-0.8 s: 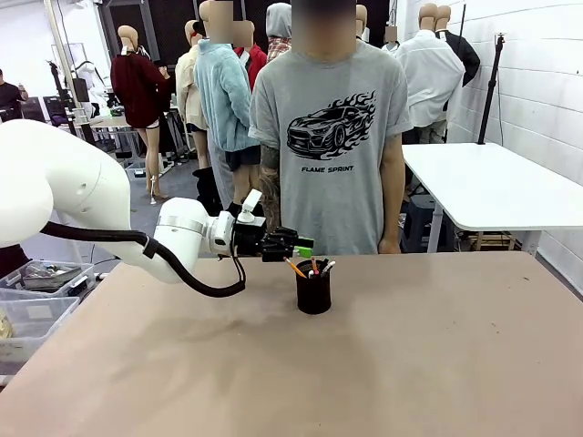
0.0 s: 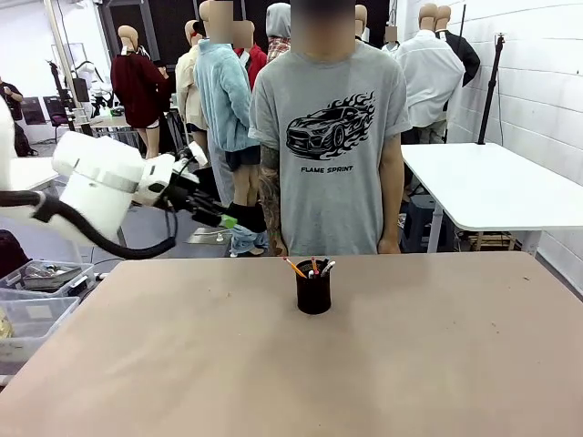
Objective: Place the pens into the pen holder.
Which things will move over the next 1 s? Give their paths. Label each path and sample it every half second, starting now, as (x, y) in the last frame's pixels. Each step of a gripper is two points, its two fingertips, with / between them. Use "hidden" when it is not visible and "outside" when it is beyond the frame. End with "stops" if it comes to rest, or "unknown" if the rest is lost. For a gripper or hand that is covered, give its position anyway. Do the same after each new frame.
robot's left gripper: (235, 226)/(227, 213) (155, 260)/(138, 248) (114, 252)/(89, 242)

